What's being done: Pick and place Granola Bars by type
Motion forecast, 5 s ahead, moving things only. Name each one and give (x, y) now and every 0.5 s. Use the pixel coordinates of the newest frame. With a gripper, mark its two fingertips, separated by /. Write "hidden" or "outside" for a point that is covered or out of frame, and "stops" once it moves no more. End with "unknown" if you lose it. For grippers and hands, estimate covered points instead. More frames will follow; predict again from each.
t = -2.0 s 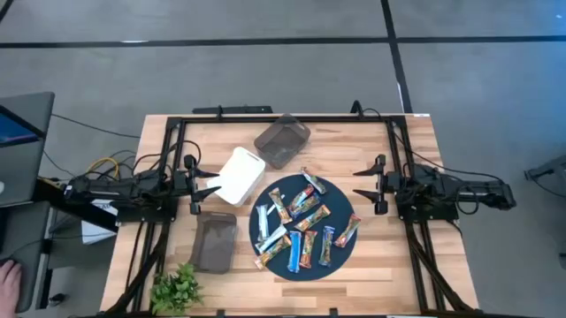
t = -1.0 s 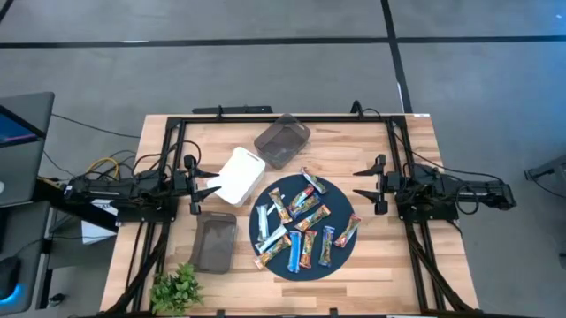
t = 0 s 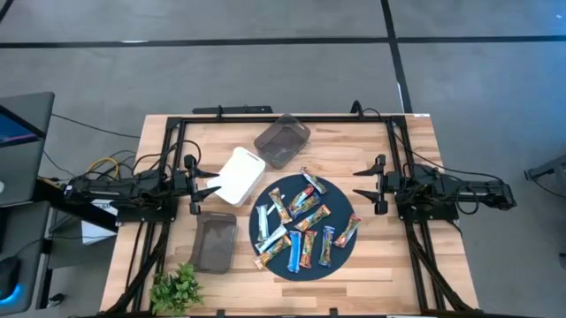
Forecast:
red-ended granola bar: (313, 180) (313, 180) (313, 180) (313, 180) (313, 180) (313, 180) (313, 180) (314, 180) (314, 179) (309, 172) (300, 157)
robot's left gripper: (220, 176)/(222, 187) (221, 181)/(221, 191) (221, 179)/(220, 189) (203, 179)/(202, 192) (225, 189)/(223, 201) (253, 198)/(252, 210) stops
robot's right gripper: (352, 190)/(352, 175) (353, 189)/(353, 175) (356, 183)/(355, 171) (359, 174)/(359, 158) (321, 180)/(323, 165) (310, 177)/(315, 165) (308, 178)/(313, 167) (309, 180)/(314, 170) (310, 176)/(311, 174) (304, 175)/(304, 175) (290, 141)/(290, 141)

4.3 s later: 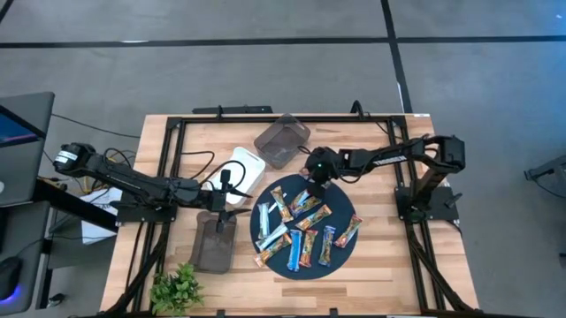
red-ended granola bar: (313, 178) (304, 163) (294, 148) (285, 133) (287, 138) (288, 142) stops
robot's left gripper: (254, 197)/(252, 209) (254, 197)/(253, 208) (254, 195)/(253, 207) (253, 195)/(253, 207) (253, 196)/(253, 208) (261, 211)/(258, 222) (277, 220)/(275, 230) (279, 228)/(279, 238) (277, 230)/(278, 240) (276, 231)/(276, 241) (277, 235)/(277, 238)
robot's right gripper: (308, 176)/(308, 175) (292, 153)/(292, 153) (285, 135)/(285, 134) (280, 130)/(280, 130) (283, 136)/(285, 126) (299, 170)/(298, 158) (321, 182)/(322, 172) (331, 182)/(333, 172) stops

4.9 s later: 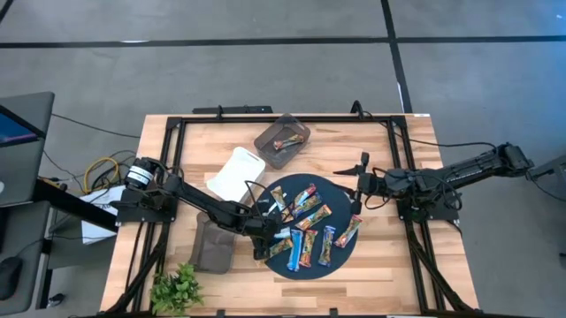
white granola bar: (273, 235) hidden hidden hidden hidden hidden (237, 178) stops
robot's left gripper: (276, 234)/(276, 238) (285, 233)/(284, 236) (260, 191)/(261, 194) (237, 169)/(238, 171) (235, 167)/(236, 170) (230, 163)/(233, 172) (238, 172)/(245, 182) (233, 190)/(240, 199) (228, 201)/(235, 212) stops
robot's right gripper: (331, 184)/(333, 174) (331, 184)/(333, 174) (329, 185)/(331, 175) (328, 185)/(330, 175) (328, 185)/(330, 175) (329, 187)/(330, 177) (320, 199)/(319, 189) (305, 197)/(303, 188) (309, 194)/(307, 188) (313, 195)/(312, 191) (308, 194)/(307, 190)

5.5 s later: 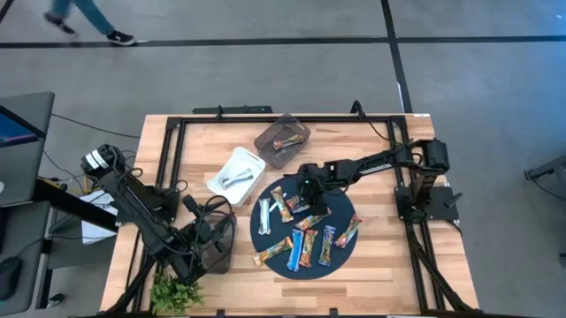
red granola bar: (301, 196) (302, 193) (296, 186) (287, 152) (287, 136) (287, 140) (285, 148) (285, 154) stops
robot's left gripper: (228, 202)/(235, 212) (228, 202)/(235, 212) (228, 202)/(235, 212) (228, 202)/(235, 212) (228, 201)/(235, 212) (229, 199)/(236, 209) (230, 201)/(236, 211) (252, 223)/(253, 235) (266, 223)/(265, 235) (275, 229)/(274, 241) (280, 237)/(280, 249)
robot's right gripper: (305, 200)/(303, 191) (305, 196)/(305, 192) (300, 191)/(300, 188) (288, 146)/(288, 143) (290, 132)/(290, 129) (286, 135)/(286, 130) (286, 142)/(287, 130) (308, 170)/(307, 158) (330, 188)/(330, 177) stops

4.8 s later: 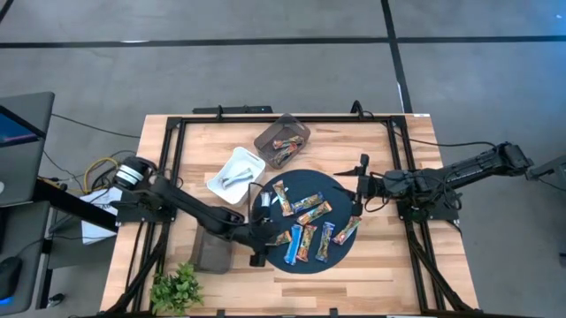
orange granola bar with blue back: (272, 243) (271, 242) (270, 242) hidden hidden hidden hidden hidden hidden hidden (237, 169)
robot's left gripper: (280, 236)/(279, 247) (279, 240)/(278, 252) (275, 239)/(275, 248) (280, 241)/(280, 245) (276, 213)/(276, 215) (239, 172)/(239, 173) (231, 161)/(233, 165) (238, 165)/(241, 173) (248, 185)/(251, 193) (229, 214)/(235, 223) (228, 215)/(233, 223)
robot's right gripper: (332, 186)/(333, 175) (332, 186)/(333, 176) (332, 186)/(333, 176) (332, 186)/(333, 176) (332, 186)/(333, 177) (332, 186)/(334, 177) (333, 186)/(334, 177) (332, 192)/(332, 184) (313, 207)/(312, 199) (304, 202)/(302, 195) (293, 206)/(290, 199)

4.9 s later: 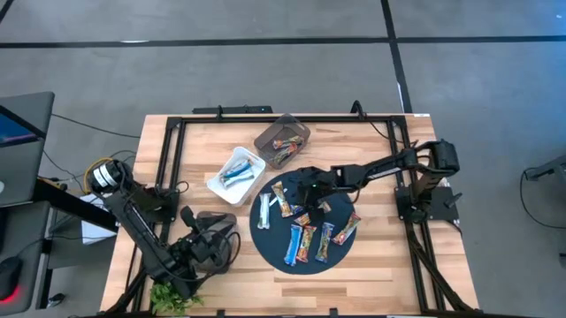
dark blue granola bar: (307, 202) (307, 201) (308, 199) (295, 201) (274, 207) (265, 211) (268, 224) (272, 239) stops
robot's left gripper: (228, 215)/(233, 223) (228, 215)/(233, 223) (228, 215)/(233, 223) (228, 215)/(233, 223) (222, 221)/(228, 230) (213, 236)/(218, 246) (214, 235)/(219, 245) (224, 217)/(229, 226) (246, 211)/(249, 219) (275, 228)/(275, 238) (282, 232)/(281, 244)
robot's right gripper: (294, 205)/(292, 198) (303, 210)/(301, 203) (306, 204)/(304, 196) (298, 204)/(297, 202) (265, 212)/(265, 211) (257, 218)/(256, 216) (271, 223)/(269, 221) (276, 231)/(268, 218) (300, 207)/(296, 191) (326, 186)/(326, 170) (335, 178)/(337, 163)

